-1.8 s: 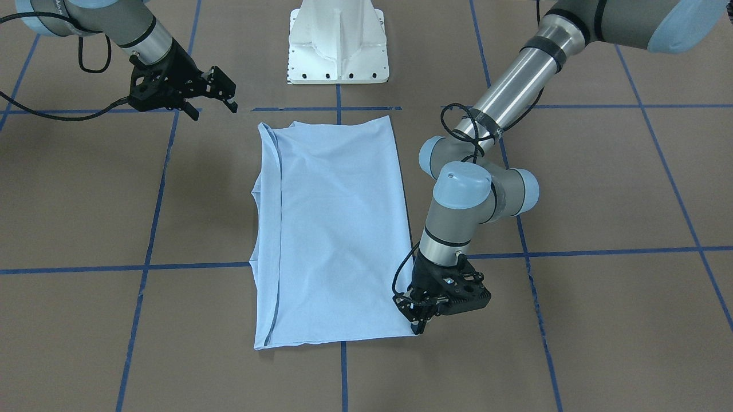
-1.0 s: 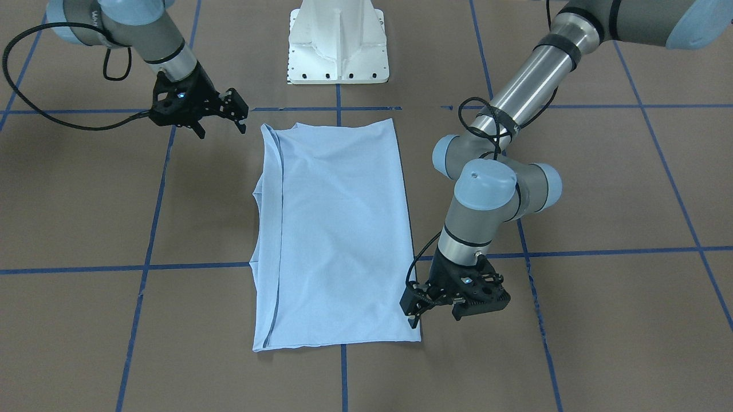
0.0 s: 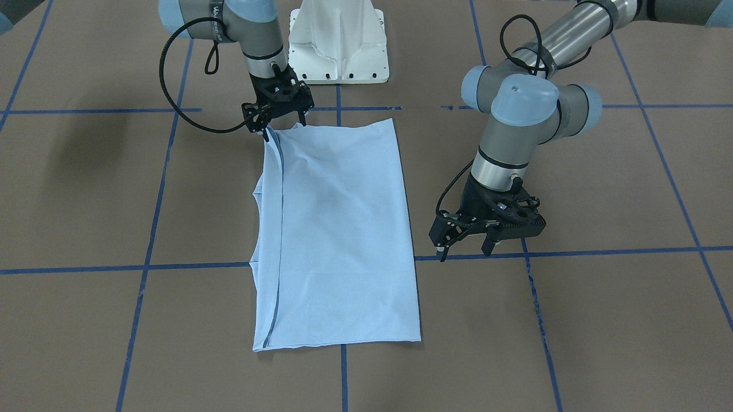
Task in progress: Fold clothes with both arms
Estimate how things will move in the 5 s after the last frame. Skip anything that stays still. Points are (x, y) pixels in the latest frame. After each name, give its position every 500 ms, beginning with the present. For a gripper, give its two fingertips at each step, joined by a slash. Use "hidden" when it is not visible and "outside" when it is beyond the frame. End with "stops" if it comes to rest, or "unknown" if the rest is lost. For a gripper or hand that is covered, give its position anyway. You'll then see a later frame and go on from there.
light blue garment: (336, 233) (336, 233) (336, 233) (336, 233) (336, 233) (332, 232) (323, 227) (313, 223) (307, 220) stops
robot's left gripper: (483, 254)/(441, 259) (479, 252)/(438, 256) (479, 252)/(438, 256) (477, 251)/(436, 255) (477, 251)/(436, 254) (475, 250)/(434, 254) (475, 251)/(434, 254) (476, 257)/(436, 260) (473, 258)/(433, 260) (446, 213)/(411, 217) (399, 120)/(368, 129)
robot's right gripper: (302, 126)/(268, 141) (292, 129)/(267, 141) (282, 134)/(272, 139) (280, 136)/(271, 140) (277, 137)/(271, 140) (271, 142)/(271, 142) (260, 143)/(259, 143) (233, 123)/(228, 124) (246, 127)/(216, 133) (259, 129)/(219, 138) (265, 128)/(225, 136)

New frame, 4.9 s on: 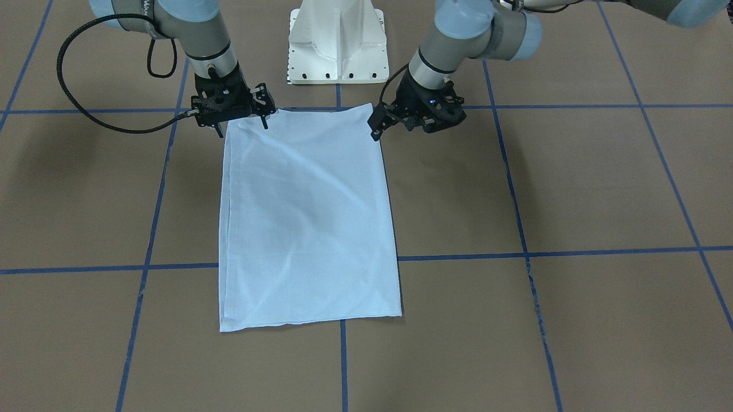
robot's left gripper: (404, 129)/(373, 137) (385, 114)/(357, 125) (380, 115)/(354, 126) (377, 110)/(352, 120) (373, 112)/(354, 119) (373, 112)/(355, 120) (367, 114)/(359, 118) (363, 113)/(362, 113) (361, 107)/(359, 108) stops
robot's right gripper: (265, 128)/(225, 136) (267, 129)/(227, 137) (267, 129)/(226, 137) (267, 130)/(226, 138) (266, 131)/(225, 139) (265, 131)/(224, 139) (264, 132)/(224, 139) (264, 132)/(223, 139) (275, 125)/(238, 121) (288, 115)/(255, 105) (286, 121)/(255, 109)

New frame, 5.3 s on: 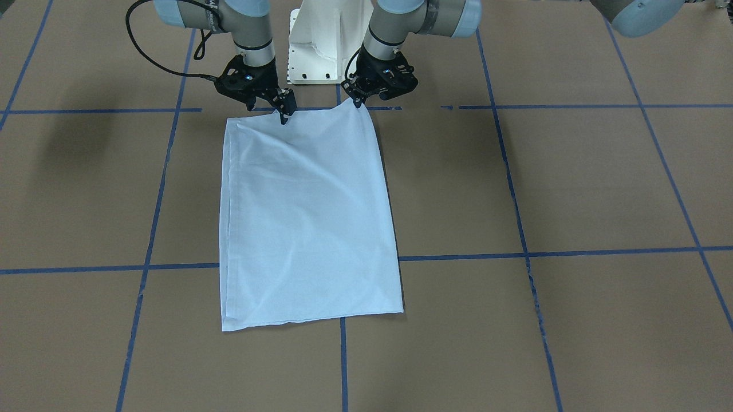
light blue garment: (307, 219) (307, 219) (307, 219) (307, 219) (307, 218) (307, 218) (307, 217) (308, 217) (308, 216) (311, 204) (316, 188)
robot's left gripper: (358, 107)/(357, 107) (358, 106)/(357, 107) (358, 106)/(356, 106) (357, 106)/(356, 106) (357, 105)/(355, 106) (357, 105)/(355, 106) (357, 106)/(356, 106) (356, 106)/(355, 107) (359, 104)/(357, 104) (365, 85)/(363, 86) (366, 75)/(365, 75)
robot's right gripper: (284, 124)/(253, 111) (288, 125)/(257, 113) (292, 127)/(261, 115) (290, 127)/(260, 114) (288, 126)/(258, 114) (287, 126)/(262, 115) (281, 122)/(274, 119) (278, 125)/(277, 125) (281, 123)/(280, 123) (294, 91)/(293, 91) (296, 88)/(295, 87)

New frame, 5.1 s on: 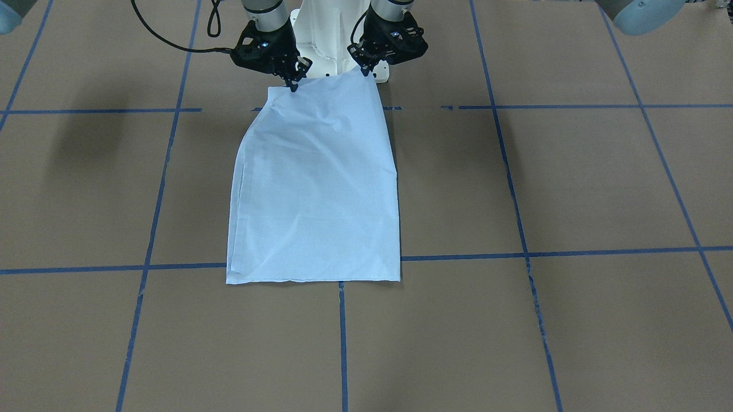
light blue garment: (316, 187) (315, 205) (313, 220) (311, 229) (309, 237) stops
robot's left gripper: (366, 75)/(365, 75) (371, 111)/(370, 111) (382, 212)/(381, 213) (423, 275)/(402, 286) (422, 272)/(389, 288) (396, 270)/(362, 283) (373, 278)/(338, 284) (368, 287)/(342, 287) (351, 278)/(336, 278) (352, 283)/(343, 283) (358, 287)/(350, 287)
robot's right gripper: (294, 91)/(293, 91) (287, 132)/(286, 131) (277, 217)/(276, 216) (258, 293)/(243, 287) (273, 299)/(230, 288) (234, 310)/(184, 305) (201, 320)/(149, 315) (194, 321)/(143, 315) (192, 321)/(141, 315) (188, 322)/(137, 316) (185, 322)/(134, 315)

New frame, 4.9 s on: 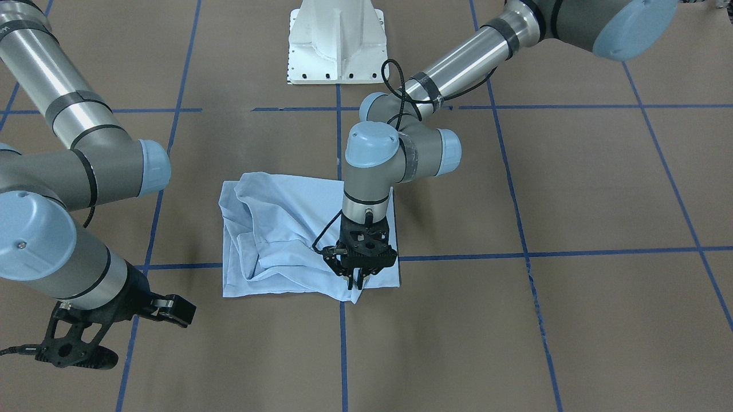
light blue garment: (309, 237) (309, 237) (321, 250) (334, 265) (358, 284) (379, 301) stops
robot's left gripper: (357, 287)/(349, 287) (356, 288)/(351, 288) (374, 299)/(374, 299) (403, 314)/(402, 314) (434, 328)/(433, 329) (476, 344)/(475, 344) (502, 353)/(466, 355) (517, 333)/(467, 332) (527, 323)/(479, 321) (533, 322)/(484, 321) (535, 322)/(487, 321)
robot's right gripper: (185, 322)/(134, 315) (184, 322)/(133, 315) (182, 321)/(131, 315) (180, 321)/(129, 314) (178, 321)/(128, 313) (177, 321)/(127, 314) (191, 316)/(142, 311) (245, 304)/(195, 306) (286, 305)/(238, 312) (313, 305)/(279, 313) (319, 313)/(297, 318)

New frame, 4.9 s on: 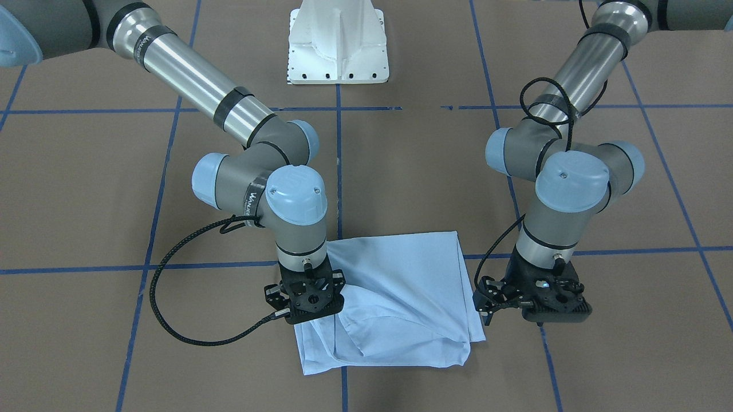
robot's left gripper: (535, 322)/(487, 321) (535, 322)/(486, 321) (534, 322)/(486, 321) (532, 322)/(484, 321) (531, 322)/(482, 321) (530, 322)/(482, 321) (532, 315)/(483, 313) (557, 297)/(509, 293) (562, 297)/(513, 293) stops
robot's right gripper: (319, 311)/(296, 316) (320, 315)/(302, 320) (311, 317)/(310, 317) (296, 335)/(296, 335) (270, 362)/(269, 362) (284, 362)/(247, 368) (269, 350)/(216, 362) (239, 331)/(184, 345) (305, 345)/(254, 356) (352, 351)/(303, 359) (362, 345)/(320, 353)

